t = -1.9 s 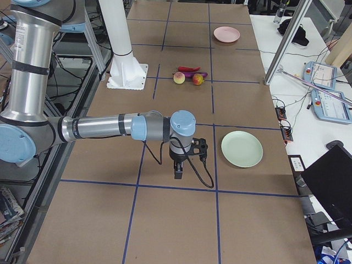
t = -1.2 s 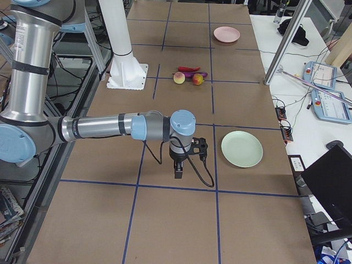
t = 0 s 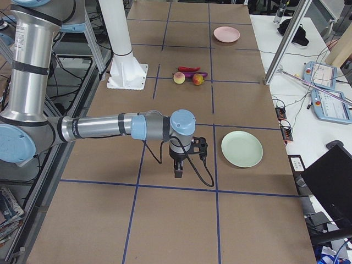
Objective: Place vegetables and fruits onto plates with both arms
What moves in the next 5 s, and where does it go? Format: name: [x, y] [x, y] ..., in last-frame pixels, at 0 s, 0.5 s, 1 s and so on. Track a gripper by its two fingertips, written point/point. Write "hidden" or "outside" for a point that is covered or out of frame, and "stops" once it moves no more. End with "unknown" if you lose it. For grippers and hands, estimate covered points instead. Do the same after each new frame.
robot's right gripper: [177, 156]/[177, 175] [179, 151]/[181, 169] [181, 142]/[185, 159] [193, 112]/[195, 127] [193, 80]/[193, 93] [184, 68]/[182, 79] [182, 65]/[178, 75] [183, 68]/[178, 77] [182, 72]/[177, 80] stops

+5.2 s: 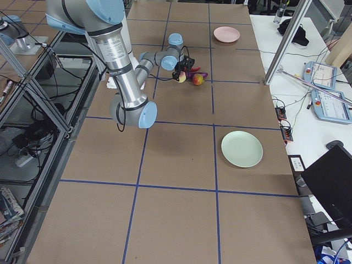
yellow-pink peach: [180, 76] [198, 97] [215, 117] [224, 128] [229, 136] [235, 143] [236, 147] stops
purple eggplant: [191, 75] [191, 75] [191, 75] [191, 75] [191, 75] [191, 75] [191, 75] [192, 75] [192, 75] [200, 59] [212, 40]
robot's left gripper: outside outside outside/[191, 0] [196, 11]/[193, 13] [197, 29]/[194, 30] [190, 55]/[187, 58] [186, 67]/[183, 72] [186, 72]/[183, 78] [186, 74]/[184, 78] [193, 62]/[193, 64] [207, 41]/[207, 43]
robot's right gripper: [183, 74]/[178, 81] [192, 84]/[189, 92] [215, 111]/[214, 120] [231, 130]/[232, 139] [237, 141]/[239, 150] [236, 141]/[238, 151] [236, 132]/[239, 145] [236, 127]/[238, 141] [235, 123]/[238, 137] [234, 122]/[237, 136] [223, 99]/[222, 112]

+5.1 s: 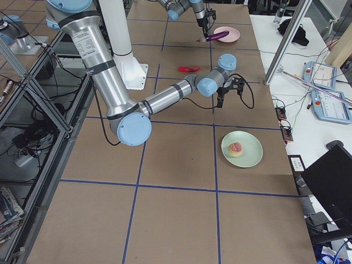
red-yellow pomegranate: hidden [197, 80] [197, 80] [197, 80] [197, 80] [197, 80] [197, 80] [197, 80] [198, 80] [203, 83] [218, 95]
purple eggplant: [215, 37] [225, 28] [227, 30] [229, 32] stops
robot's left gripper: [209, 39]/[209, 41] [220, 28]/[220, 31] [225, 26]/[225, 29] [228, 26]/[228, 32] [229, 22]/[229, 28] [224, 16]/[224, 20] [223, 16]/[223, 20] [222, 17]/[223, 21] [211, 34]/[212, 38] [196, 52]/[195, 57] [185, 64]/[183, 71]
robot's right gripper: [220, 94]/[219, 107] [203, 78]/[200, 90] [197, 74]/[193, 85] [194, 72]/[190, 82] [193, 70]/[190, 81] [199, 67]/[195, 77] [199, 71]/[194, 79] [199, 74]/[195, 81] [200, 76]/[196, 83] [204, 78]/[200, 84] [222, 86]/[219, 94]

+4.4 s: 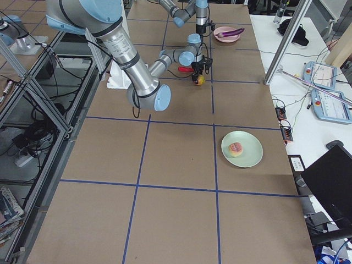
red-yellow pomegranate: [199, 80] [213, 91] [228, 103] [241, 115] [244, 130] [247, 141] [249, 144] stops
red chili pepper: [188, 69] [189, 69] [190, 69] [191, 68] [203, 58] [214, 46] [222, 32] [227, 24] [227, 30] stops
robot's left gripper: [200, 47]/[200, 51] [188, 62]/[186, 68] [182, 68]/[180, 73] [185, 68]/[185, 70] [196, 59]/[195, 61] [210, 47]/[210, 48] [221, 29]/[221, 31] [222, 23]/[222, 25] [221, 25]/[221, 27] [222, 19]/[221, 25] [211, 10]/[211, 15]
robot's right gripper: [201, 77]/[197, 84] [217, 83]/[213, 90] [232, 97]/[230, 105] [243, 112]/[242, 120] [248, 134]/[248, 143] [248, 135]/[248, 146] [245, 120]/[245, 133] [238, 108]/[237, 121] [236, 101]/[234, 115] [224, 106]/[222, 119] [204, 115]/[201, 129]

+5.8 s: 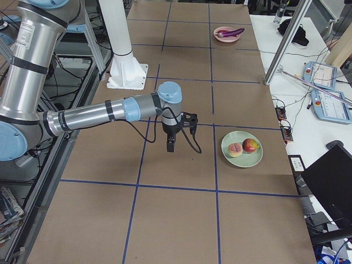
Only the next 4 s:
robot's left gripper: outside/[190, 2] outside stops
robot's right gripper: [174, 135]/[172, 152] [171, 146]/[170, 164] [170, 147]/[169, 164] [171, 147]/[169, 165] [170, 150]/[168, 168] [169, 151]/[167, 169] [169, 154]/[167, 172] [169, 154]/[166, 173] [164, 154]/[162, 173]

